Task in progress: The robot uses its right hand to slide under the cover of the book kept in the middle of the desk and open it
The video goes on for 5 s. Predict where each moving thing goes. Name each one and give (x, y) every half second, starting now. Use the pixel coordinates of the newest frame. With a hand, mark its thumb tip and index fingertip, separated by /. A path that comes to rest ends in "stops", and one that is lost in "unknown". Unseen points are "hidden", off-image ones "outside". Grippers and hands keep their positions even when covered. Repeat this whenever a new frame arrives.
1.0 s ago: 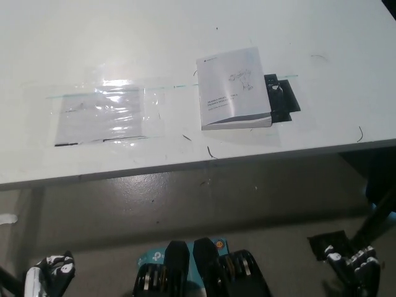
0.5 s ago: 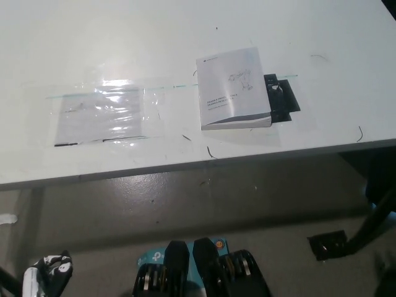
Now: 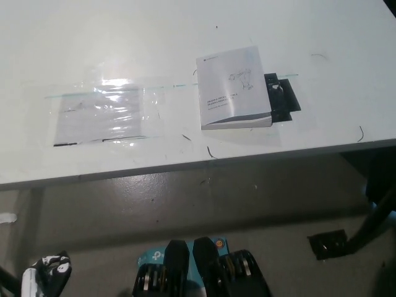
left robot hand: (64, 252)/(60, 257) (64, 246)/(65, 252) (63, 246)/(65, 253) (63, 249)/(64, 255) (63, 250)/(63, 256) (63, 252)/(62, 258) (64, 253)/(61, 259) (64, 255)/(61, 260) (64, 256)/(61, 261) (64, 259)/(63, 265) (64, 260)/(62, 265)
right robot hand: outside (340, 56)/(389, 48) (298, 66)/(342, 57) (269, 70)/(313, 57) (248, 79)/(291, 65) (243, 89)/(284, 75) (266, 69)/(310, 53) (267, 73)/(310, 59) (253, 95)/(295, 82) (249, 95)/(291, 80) (234, 84)/(277, 59)

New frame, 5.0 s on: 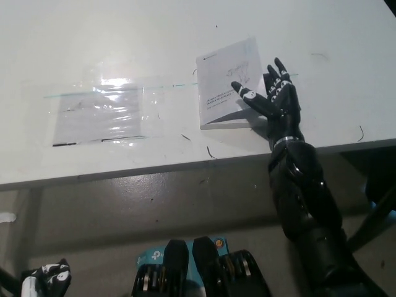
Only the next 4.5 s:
white paperback book: (233, 87) (231, 85) (223, 82) (212, 82) (206, 82) (217, 81) (226, 82) (229, 89) stops
left robot hand: (64, 260)/(62, 265) (62, 259)/(61, 264) (64, 259)/(62, 265) (68, 258)/(66, 264) (64, 254)/(61, 259) (74, 253)/(71, 259) (79, 257)/(76, 263) (80, 264)/(77, 270) (78, 270)/(74, 277) (76, 275)/(72, 281)
right robot hand: (234, 84)/(277, 59) (204, 97)/(245, 64) (163, 112)/(196, 67) (157, 130)/(151, 72) (168, 155)/(136, 111) (181, 157)/(141, 117) (173, 152)/(134, 103) (186, 114)/(161, 51) (282, 95)/(283, 20) (342, 140)/(381, 93)

